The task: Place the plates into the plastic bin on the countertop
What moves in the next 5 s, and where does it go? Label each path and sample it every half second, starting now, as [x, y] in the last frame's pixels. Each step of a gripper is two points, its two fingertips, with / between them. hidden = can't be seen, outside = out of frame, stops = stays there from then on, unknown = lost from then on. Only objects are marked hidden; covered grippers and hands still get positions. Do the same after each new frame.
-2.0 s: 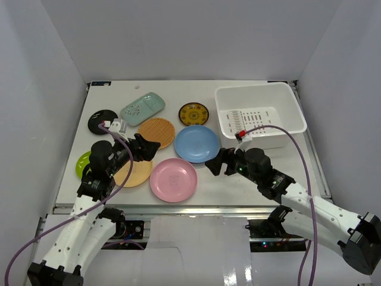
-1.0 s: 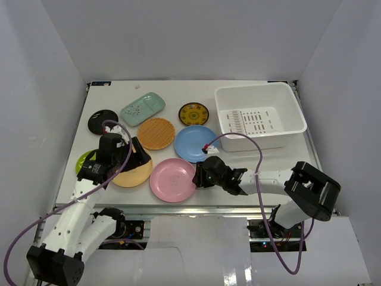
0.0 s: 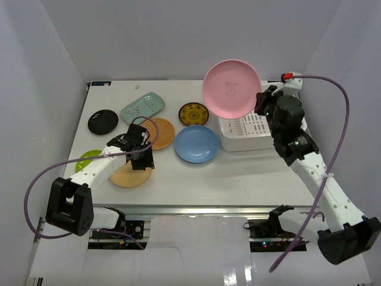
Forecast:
pink plate: [232, 89] [246, 110] [244, 124] [243, 125] [243, 125] [243, 125] hidden hidden hidden hidden hidden
pale orange plate: [132, 170] [130, 170] [130, 176] [186, 97] [232, 99] [252, 111] [249, 122] [246, 123] stops
robot's left gripper: [145, 168]/[153, 167] [147, 173]/[150, 173] [149, 165]/[149, 165] [197, 99]/[197, 99] [254, 101]/[254, 101] [265, 120]/[265, 120] [259, 100]/[275, 111] [163, 89]/[184, 90] [130, 150]/[150, 145] [127, 155]/[147, 150] [127, 154]/[147, 148]
robot's right gripper: [258, 94]/[258, 94] [269, 113]/[270, 113] [261, 112]/[274, 116] [259, 107]/[272, 109] [259, 137]/[259, 137] [259, 145]/[259, 145] [254, 140]/[257, 140] [202, 151]/[210, 144] [186, 163]/[196, 152] [179, 161]/[184, 153] [178, 160]/[178, 160]

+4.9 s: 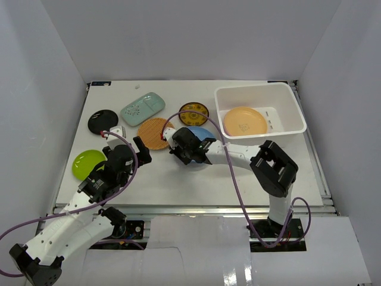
blue plate: [195, 145] [194, 125] [250, 101] [262, 115] stops
woven wicker plate: [156, 133] [156, 133] [156, 133] [156, 133] [156, 133] [158, 133] [163, 125] [203, 97] [246, 101] [254, 121] [258, 121]
robot's left gripper: [127, 154]/[147, 149] [130, 152]/[149, 146] [142, 149]/[158, 141] [135, 151]/[149, 140] [142, 150]/[152, 141] [147, 138]/[147, 138] [143, 133]/[143, 133] [184, 103]/[184, 103] [234, 101]/[234, 101] [235, 112]/[247, 109] [220, 83]/[237, 82]
robot's right gripper: [180, 158]/[180, 157] [180, 150]/[180, 150] [232, 99]/[232, 99] [236, 113]/[247, 110] [223, 126]/[238, 123] [203, 138]/[217, 133] [206, 136]/[220, 130] [243, 121]/[244, 121] [261, 123]/[263, 122] [258, 125]/[262, 125] [225, 131]/[234, 128]

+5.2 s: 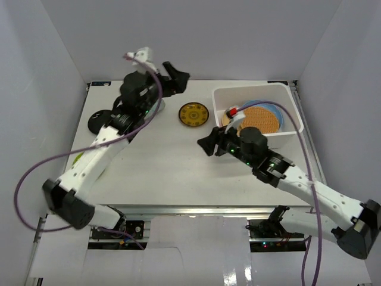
robot's left gripper: [171, 78]/[190, 75] [103, 125]/[123, 118] [97, 148]/[117, 140] [92, 152]/[111, 142] [98, 157]/[115, 141] [84, 165]/[91, 145] [101, 187]/[104, 168] [100, 181]/[101, 165] [102, 176]/[102, 176] [102, 179]/[102, 177] [95, 183]/[95, 167]
robot's right gripper: [197, 141]/[207, 137] [132, 157]/[142, 152] [106, 164]/[116, 163] [106, 159]/[113, 161] [125, 163]/[131, 164] [140, 170]/[146, 169] [147, 171]/[153, 170] [149, 166]/[154, 163] [151, 166]/[157, 163] [167, 148]/[178, 143] [173, 155]/[183, 150]

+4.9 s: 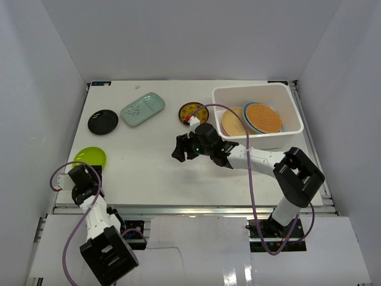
yellow patterned plate with brown rim: [193, 114] [193, 114] [193, 114] [193, 114] [195, 113] [196, 113] hidden hidden [168, 145] [164, 128] [205, 97]
lime green plate: [89, 161] [90, 157] [104, 158] [110, 158] [110, 158] [110, 158] [110, 158] [110, 158] [110, 157] [114, 158] [123, 141]
robot's left gripper: [96, 184]/[97, 168] [94, 174]/[94, 170] [96, 171]/[96, 171] [101, 164]/[101, 164] [100, 176]/[102, 160] [97, 182]/[99, 166] [101, 177]/[104, 163] [103, 172]/[104, 166] [103, 170]/[103, 170] [107, 171]/[107, 170] [112, 159]/[112, 158]
robot's right gripper: [172, 154]/[182, 149] [174, 157]/[183, 152] [184, 145]/[197, 141] [177, 125]/[188, 116] [184, 125]/[189, 119] [185, 126]/[185, 126] [169, 147]/[169, 147] [165, 150]/[165, 150] [164, 152]/[164, 152] [162, 137]/[162, 137] [208, 93]/[208, 93]

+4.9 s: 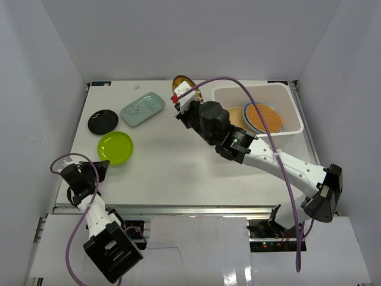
yellow patterned plate with brown rim: [188, 91] [246, 113] [260, 116] [265, 116] [265, 115] hidden hidden hidden hidden hidden hidden
lime green plate: [115, 148] [144, 126] [182, 112] [233, 101] [256, 116] [262, 115] stops
black plate: [103, 122] [103, 122] [103, 122] [103, 122] [103, 122] [103, 122] [103, 122] [103, 122] [103, 122] [105, 122] [100, 112]
robot's left gripper: [108, 161]/[108, 161] [129, 139]/[129, 139] [162, 120]/[162, 120] [218, 102]/[218, 102] [234, 113]/[242, 112] [161, 93]/[176, 87] [99, 142]/[104, 128] [104, 143]/[105, 134] [103, 137]/[103, 130] [103, 132]/[103, 132] [98, 127]/[98, 127]
robot's right gripper: [179, 104]/[179, 104] [232, 109]/[232, 109] [227, 114]/[244, 110] [278, 86]/[278, 86] [263, 101]/[263, 101] [248, 109]/[250, 108] [217, 124]/[220, 123] [212, 127]/[215, 126] [208, 131]/[211, 129] [203, 131]/[206, 129] [191, 137]/[202, 130]

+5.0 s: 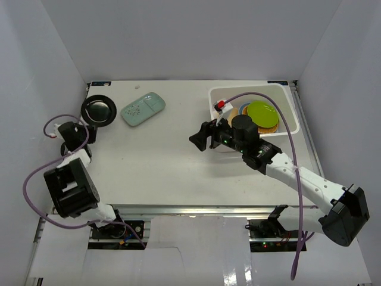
black plate: [99, 111] [146, 116] [193, 121] [247, 103] [254, 118] [257, 123] stops
pale teal rectangular plate: [143, 109] [143, 109] [143, 109] [143, 109] [143, 109] [143, 109] [144, 107] [137, 102] [154, 107] [166, 115] [211, 101]
robot's left gripper: [97, 125]/[97, 125] [149, 121]/[149, 121] [182, 128]/[182, 128] [144, 108]/[153, 100] [124, 129]/[133, 119] [127, 123]/[132, 115] [131, 120]/[131, 120] [122, 114]/[122, 114] [139, 124]/[139, 124] [146, 129]/[146, 129] [147, 127]/[152, 121]
robot's right gripper: [189, 137]/[202, 130] [180, 122]/[194, 114] [205, 112]/[206, 112] [258, 95]/[258, 96] [259, 110]/[272, 119] [257, 109]/[271, 114] [229, 120]/[242, 120] [188, 129]/[200, 126] [167, 119]/[180, 119] [174, 118]/[178, 119] [206, 107]/[209, 108]

